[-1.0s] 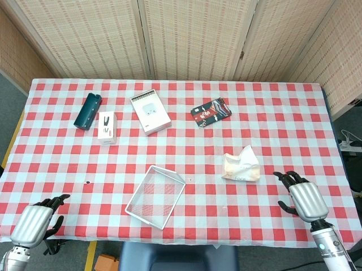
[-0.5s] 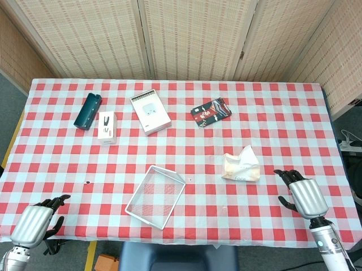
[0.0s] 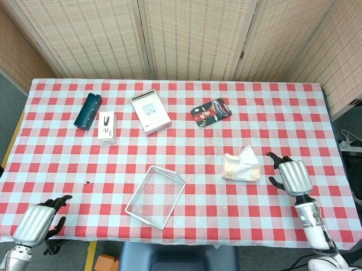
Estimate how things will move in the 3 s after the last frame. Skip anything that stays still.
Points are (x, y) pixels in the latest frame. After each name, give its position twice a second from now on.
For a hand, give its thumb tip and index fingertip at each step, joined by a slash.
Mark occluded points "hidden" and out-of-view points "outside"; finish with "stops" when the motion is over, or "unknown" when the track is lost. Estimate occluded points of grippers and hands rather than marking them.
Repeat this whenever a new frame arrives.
soft pack of facial tissues: (242, 167) (242, 167) (242, 167) (242, 167) (242, 156) (245, 137) (247, 134)
right robot hand: (270, 178)/(266, 154) (253, 173)/(249, 149) (251, 168)/(252, 162) (253, 166)/(257, 164) (256, 151)/(259, 150) (265, 130)/(268, 128) (266, 126)/(269, 124)

